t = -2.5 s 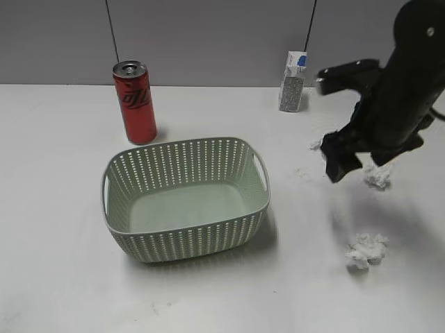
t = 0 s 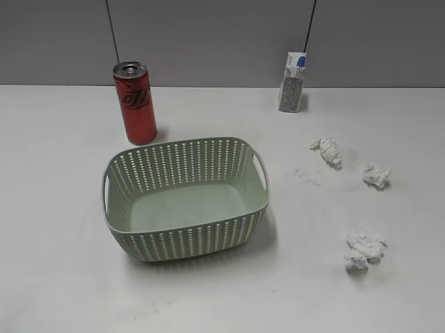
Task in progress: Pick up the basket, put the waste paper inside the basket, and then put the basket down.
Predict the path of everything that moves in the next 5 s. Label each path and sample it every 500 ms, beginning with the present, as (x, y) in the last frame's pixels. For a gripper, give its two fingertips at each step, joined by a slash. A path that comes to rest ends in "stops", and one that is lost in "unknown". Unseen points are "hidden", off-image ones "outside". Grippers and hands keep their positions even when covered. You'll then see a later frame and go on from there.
green perforated basket: (186, 198) (186, 198) (186, 198) (186, 198) (186, 198) (186, 198) (186, 198) (186, 198) (186, 198) (190, 204) (191, 179)
robot's left gripper: outside outside outside outside outside outside outside (46, 142)/(88, 143) (107, 191)/(147, 194) (117, 221)/(135, 222) (132, 185)/(132, 185)

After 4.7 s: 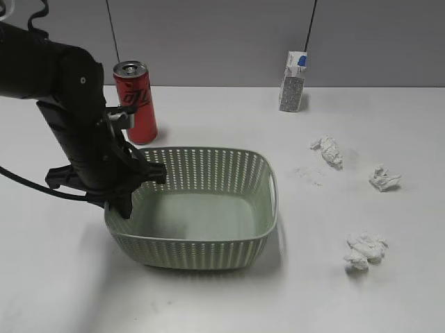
green perforated basket: (192, 207) (191, 165) (196, 155) (196, 153) (200, 160) (201, 162) (201, 162) stops
small crumpled paper: (384, 179) (384, 179) (384, 179) (384, 179) (384, 179) (382, 178) (379, 176) (376, 175) (360, 170) (342, 164) (271, 165)
robot's left gripper: (128, 217)/(130, 217) (129, 167)/(129, 167) (132, 152)/(132, 152) (132, 150)/(132, 150) (138, 158)/(138, 158) (140, 156)/(140, 156) (141, 158)/(141, 158) (139, 160)/(139, 160) stops
robot's right gripper: outside outside outside outside (399, 151)/(436, 150) (382, 181)/(414, 178) (351, 170)/(381, 165) (348, 163)/(380, 157) (352, 177)/(369, 175) (340, 171)/(342, 171) (250, 140)/(258, 136)

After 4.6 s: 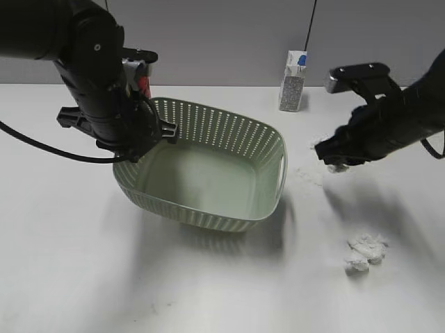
small crumpled paper: (338, 163) (258, 166) (250, 181) (242, 195) (234, 210) stops
elongated crumpled paper: (327, 151) (327, 151) (327, 151) (327, 151) (327, 151) (292, 149) (256, 146) (211, 204) (208, 211) stops
robot's right gripper: (323, 157)/(325, 156) (239, 146)/(260, 137) (315, 107)/(350, 99) (321, 133)/(350, 126) (321, 152)/(341, 147) (331, 153)/(333, 152) (287, 114)/(290, 113) (220, 158)/(254, 145) (335, 177)/(371, 157) (336, 245)/(373, 230) (341, 266)/(355, 260)

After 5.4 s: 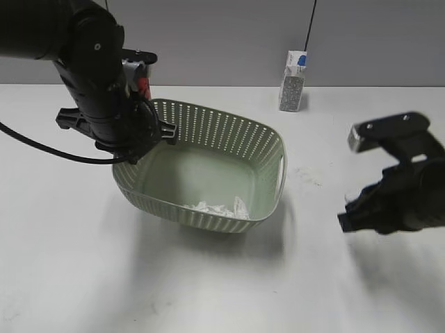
green perforated basket: (200, 166) (203, 164) (207, 162) (213, 160) (221, 157) (228, 154) stops
small crumpled paper: (238, 211) (242, 206) (246, 201) hidden hidden hidden hidden hidden hidden hidden hidden
elongated crumpled paper: (208, 211) (211, 205) (215, 199) hidden hidden hidden hidden hidden hidden hidden hidden
large crumpled paper: (362, 207) (320, 192) (278, 177) (262, 166) (265, 159) (267, 153) stops
robot's left gripper: (136, 162)/(136, 162) (140, 163)/(140, 163) (144, 162)/(144, 162) (140, 145)/(140, 145) (170, 155)/(170, 155) (151, 165)/(189, 164) (105, 132)/(149, 135) outside/(26, 77) outside outside outside
robot's right gripper: (352, 217)/(355, 217) (312, 78)/(315, 78) (233, 150)/(273, 144) (332, 89)/(373, 82) outside outside outside outside outside outside outside

